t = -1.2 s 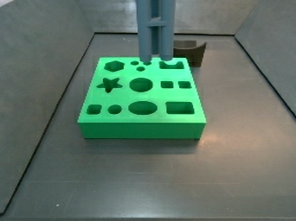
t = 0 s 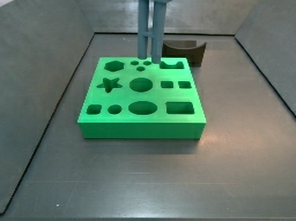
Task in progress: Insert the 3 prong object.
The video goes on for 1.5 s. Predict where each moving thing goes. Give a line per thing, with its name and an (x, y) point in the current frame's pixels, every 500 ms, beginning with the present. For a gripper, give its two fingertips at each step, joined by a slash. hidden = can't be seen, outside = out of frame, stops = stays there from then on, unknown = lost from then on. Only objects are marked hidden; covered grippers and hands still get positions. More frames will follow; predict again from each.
blue three-prong peg: (152, 22) (145, 24) (138, 28) (142, 32)
robot gripper: outside (136, 2)/(163, 7) (128, 12)/(151, 20) (132, 19)/(154, 26)

